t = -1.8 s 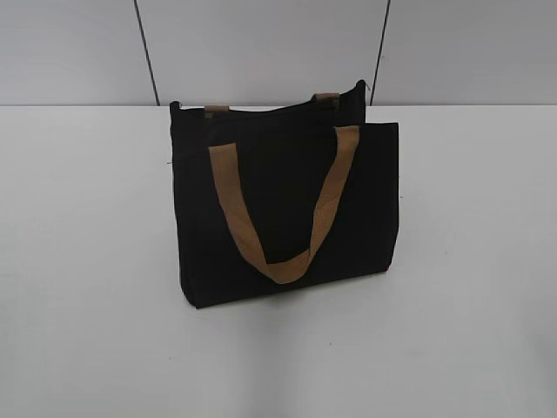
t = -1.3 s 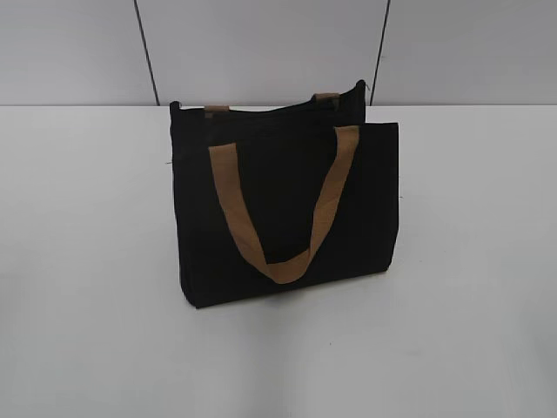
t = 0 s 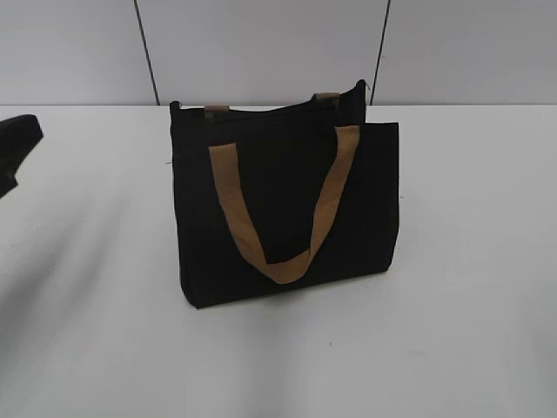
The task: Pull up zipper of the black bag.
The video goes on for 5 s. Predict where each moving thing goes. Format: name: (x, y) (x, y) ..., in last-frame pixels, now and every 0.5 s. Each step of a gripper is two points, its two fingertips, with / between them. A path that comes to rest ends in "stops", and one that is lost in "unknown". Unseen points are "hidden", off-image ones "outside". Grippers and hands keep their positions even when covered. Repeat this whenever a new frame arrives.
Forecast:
silver zipper pull with ring: hidden hidden hidden hidden hidden hidden hidden hidden (164, 145) (147, 106) (159, 113)
robot's left gripper: outside/(31, 126) (97, 181)/(127, 194) (143, 208)/(167, 226) (167, 208)/(189, 227) (178, 202)/(199, 221) (179, 199)/(200, 218) (181, 207)/(201, 226) (187, 208)/(198, 218) (183, 198)/(183, 199) (126, 115)/(126, 115) (117, 81)/(117, 81)

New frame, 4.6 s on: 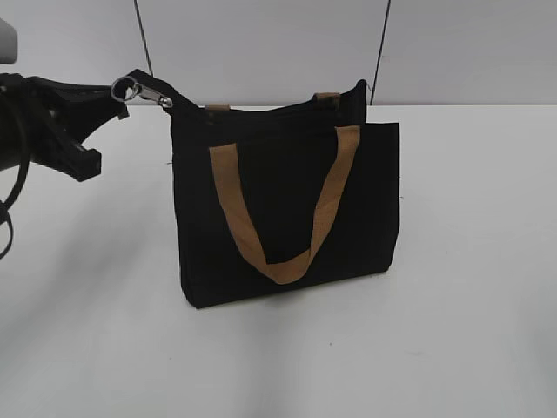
silver zipper pull with ring: (141, 92) (166, 120) (170, 118) (170, 117) (170, 113) (170, 113) (170, 112) (174, 111) stops
robot's left gripper: (116, 98)/(116, 99) (118, 81)/(118, 81) (119, 77)/(120, 77) (120, 74)/(120, 74) (121, 69)/(121, 69) (121, 70)/(121, 70) (121, 68)/(121, 68) stops
robot's right gripper: outside outside outside (472, 229)/(492, 200) (253, 146)/(270, 122) (168, 161)/(186, 135) (168, 158)/(187, 135) (172, 149)/(194, 128) (175, 149)/(197, 128) (175, 147)/(196, 129) (175, 139)/(188, 129)

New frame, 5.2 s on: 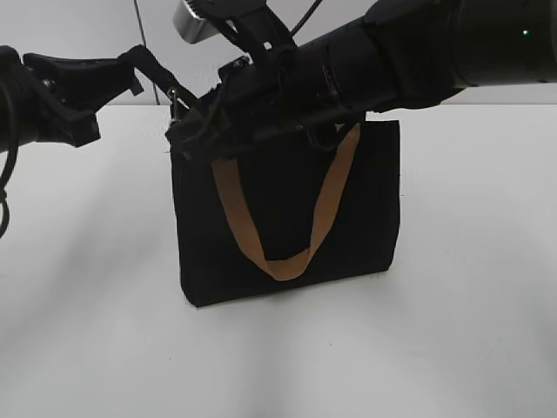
silver zipper pull with ring: (176, 112) (174, 112) (175, 113) (189, 114) (211, 116) (277, 111) (338, 107) (339, 108) (334, 115) stops
robot's left gripper: (125, 73)/(125, 73) (126, 78)/(126, 78) (122, 95)/(122, 95) (108, 127)/(108, 127) (88, 149)/(88, 149) (86, 152)/(86, 152) (87, 150)/(87, 150) (90, 154)/(105, 157) (46, 183)/(82, 182) outside outside
robot's right gripper: (178, 137)/(183, 133) (180, 131)/(180, 131) (176, 134)/(176, 134) (195, 121)/(195, 121) (230, 114)/(230, 114) (307, 114)/(307, 114) (357, 113)/(357, 113) (357, 100)/(371, 99) (360, 100)/(386, 90) (405, 158)/(436, 142) (552, 251)/outside

